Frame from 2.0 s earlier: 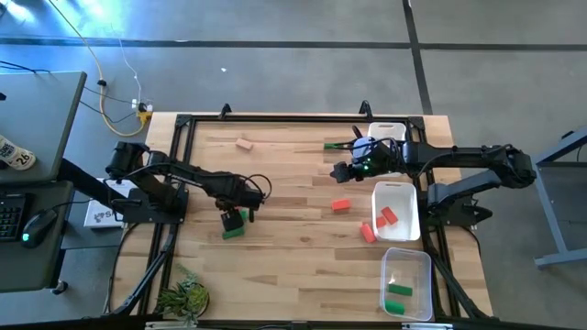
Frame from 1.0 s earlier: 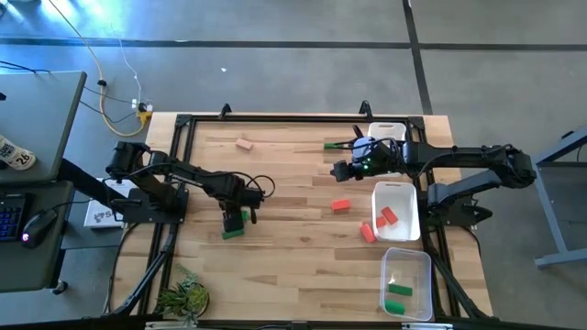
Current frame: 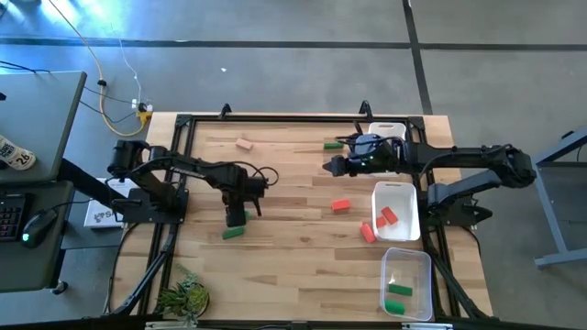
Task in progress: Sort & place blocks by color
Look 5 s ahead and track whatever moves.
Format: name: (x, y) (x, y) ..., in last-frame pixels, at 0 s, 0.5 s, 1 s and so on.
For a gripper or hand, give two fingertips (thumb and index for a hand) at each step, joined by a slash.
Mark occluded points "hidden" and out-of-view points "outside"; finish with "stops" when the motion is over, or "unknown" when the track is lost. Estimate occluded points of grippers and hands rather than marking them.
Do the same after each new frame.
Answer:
small red block: hidden hidden hidden (289, 193) (303, 187) (310, 173) (312, 169) (315, 164) (314, 163) (316, 162) (331, 180)
robot's left gripper: (235, 204)/(236, 210) (251, 195)/(251, 201) (269, 186)/(270, 191) (292, 195)/(293, 199) (305, 183)/(306, 185) (311, 172)/(312, 172) (316, 164)/(317, 165) (317, 163)/(318, 164) (316, 164)/(318, 165) (314, 162)/(315, 165) (310, 146)/(310, 153)
robot's right gripper: (323, 167)/(329, 166) (322, 172)/(328, 170) (319, 173)/(325, 169) (318, 178)/(322, 168) (313, 182)/(315, 169) (313, 181)/(314, 168) (313, 170)/(316, 157) (312, 169)/(316, 157) (311, 166)/(314, 159) (313, 170)/(317, 164) (325, 183)/(329, 179)

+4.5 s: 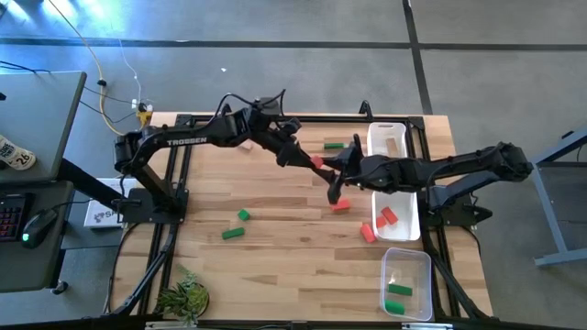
small red block: (316, 162) (331, 180) (346, 198) hidden hidden hidden hidden hidden hidden hidden (381, 210)
robot's left gripper: (314, 162)/(315, 165) (310, 146)/(310, 153) (292, 146)/(295, 156) (283, 154)/(286, 163) (262, 171)/(267, 182) (255, 186)/(262, 197) (241, 191)/(249, 203) (234, 195)/(243, 205) (236, 204)/(244, 214) (239, 209)/(247, 218) (239, 211)/(247, 220)
robot's right gripper: (313, 170)/(317, 164) (325, 183)/(329, 179) (347, 204)/(352, 201) (377, 215)/(383, 212) (390, 204)/(397, 201) (397, 214)/(403, 210) (386, 216)/(394, 209) (380, 209)/(389, 201) (378, 205)/(387, 197) (376, 201)/(386, 194) (374, 205)/(384, 198)

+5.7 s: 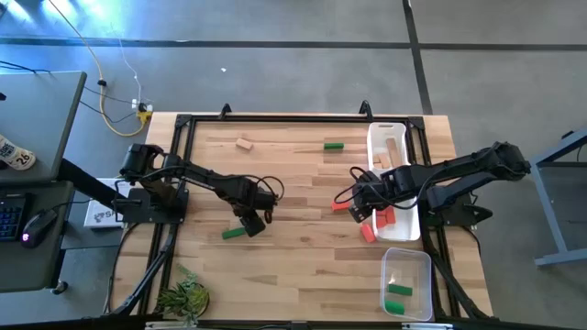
green cube: hidden hidden (294, 197) (300, 192) (311, 181) (316, 175) (318, 170) (319, 168) (319, 168) (320, 172) (322, 182)
robot's left gripper: (245, 213)/(248, 218) (260, 204)/(263, 209) (291, 197)/(292, 201) (301, 198)/(301, 199) (313, 186)/(313, 186) (317, 181)/(318, 180) (322, 175)/(322, 175) (323, 175)/(323, 174) (321, 174)/(322, 174) (320, 172)/(320, 175) (316, 172)/(315, 177)
robot's right gripper: (359, 209)/(369, 203) (345, 200)/(354, 194) (338, 199)/(346, 192) (322, 194)/(328, 185) (320, 190)/(324, 177) (319, 186)/(322, 172) (316, 179)/(321, 166) (315, 174)/(318, 165) (314, 175)/(317, 168) (316, 177)/(319, 171) (319, 186)/(322, 181)

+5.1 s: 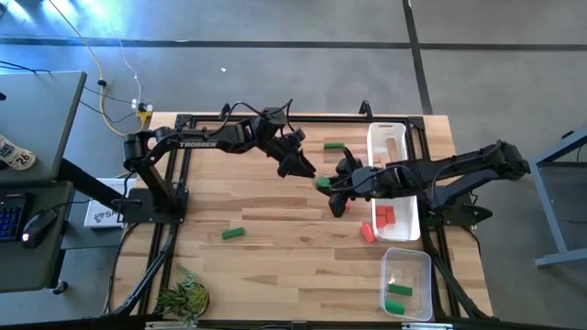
green cube: (323, 183) (332, 209) (341, 234) hidden hidden hidden hidden hidden hidden (393, 274) (393, 274)
robot's left gripper: (316, 172)/(315, 177) (313, 175)/(311, 181) (312, 173)/(311, 179) (312, 170)/(311, 176) (311, 170)/(311, 176) (307, 173)/(308, 178) (291, 183)/(294, 189) (280, 179)/(284, 187) (263, 154)/(269, 163) (264, 149)/(270, 158) (267, 147)/(274, 155)
robot's right gripper: (319, 188)/(323, 183) (325, 210)/(328, 205) (337, 235)/(341, 232) (350, 271)/(354, 268) (366, 292)/(372, 290) (393, 289)/(400, 287) (396, 277)/(406, 273) (390, 262)/(402, 256) (356, 233)/(366, 225) (344, 213)/(349, 201) (345, 206)/(343, 192)

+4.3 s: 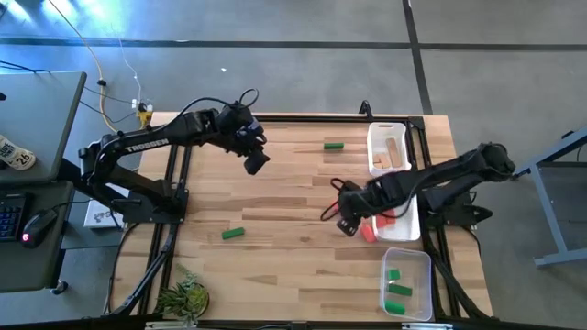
red rectangular block: (340, 204) (340, 204) (340, 204) hidden hidden hidden hidden hidden hidden (393, 203) (393, 203)
robot's left gripper: (263, 150)/(269, 159) (266, 148)/(273, 156) (267, 147)/(274, 155) (267, 146)/(274, 154) (268, 145)/(273, 155) (268, 145)/(273, 156) (267, 141)/(272, 153) (259, 126)/(266, 137) (254, 125)/(262, 134) (248, 120)/(257, 126) (243, 112)/(252, 118)
robot's right gripper: (344, 219)/(352, 209) (344, 206)/(344, 192) (344, 210)/(342, 196) (342, 213)/(341, 200) (344, 214)/(345, 209) (351, 213)/(354, 208) (382, 197)/(388, 194) (390, 205)/(396, 204) (391, 204)/(401, 201) (388, 195)/(398, 192) (377, 186)/(386, 181)

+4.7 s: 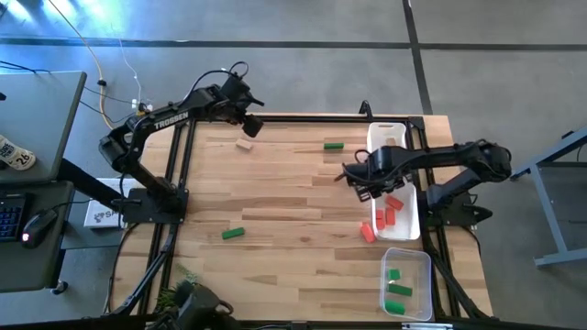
human hand: outside outside outside outside (174, 313)/(181, 298) (202, 313)/(201, 299) (211, 313)/(205, 300) (216, 313)/(208, 298) (216, 311)/(208, 295) (216, 311)/(208, 299) (216, 316)/(210, 306)
robot's left gripper: (245, 117)/(254, 124) (243, 105)/(252, 111) (245, 100)/(251, 110) (245, 92)/(249, 104) (245, 117)/(246, 128) (249, 133)/(247, 144) (247, 138)/(245, 149) (246, 139)/(244, 150) (246, 138)/(244, 149) (246, 140)/(245, 145) (248, 141)/(248, 146)
robot's right gripper: (381, 192)/(391, 187) (377, 182)/(386, 177) (375, 181)/(383, 176) (368, 179)/(377, 175) (362, 177)/(370, 172) (354, 174)/(363, 170) (350, 172)/(358, 167) stops

